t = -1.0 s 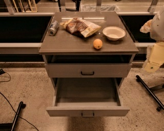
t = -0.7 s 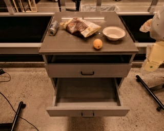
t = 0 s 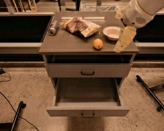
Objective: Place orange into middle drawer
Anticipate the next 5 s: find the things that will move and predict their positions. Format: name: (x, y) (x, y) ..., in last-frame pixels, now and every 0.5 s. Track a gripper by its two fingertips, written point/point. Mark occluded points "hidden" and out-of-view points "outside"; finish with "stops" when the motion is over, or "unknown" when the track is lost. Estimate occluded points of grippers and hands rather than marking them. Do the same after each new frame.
orange: (98, 44) (98, 44) (98, 44) (98, 44) (98, 44) (98, 44) (96, 45) (96, 44) (96, 43) (97, 48) (97, 57)
robot gripper with yellow fingers: (117, 51)/(116, 17) (102, 42)/(103, 13) (95, 42)/(97, 17) (97, 48)/(98, 23) (98, 52)/(97, 29) (97, 52)/(96, 35) (94, 50)/(94, 40) (94, 50)/(94, 39) (93, 49)/(94, 38) (94, 53)/(95, 42) (94, 63)/(95, 52)

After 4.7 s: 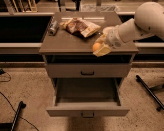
orange: (97, 48) (98, 62) (96, 70) (96, 76) (97, 86) (97, 92) (94, 91) (90, 89) (86, 91) (83, 93) (82, 95)
robot gripper with yellow fingers: (94, 53)/(95, 42) (94, 68)/(95, 57) (93, 75)/(93, 65) (93, 81)/(94, 71) (95, 91)/(95, 81) (94, 97)/(95, 87) (91, 95)/(92, 86) (88, 93)/(89, 85) (84, 94)/(85, 86) (81, 97)/(81, 89) (79, 99)/(80, 91)

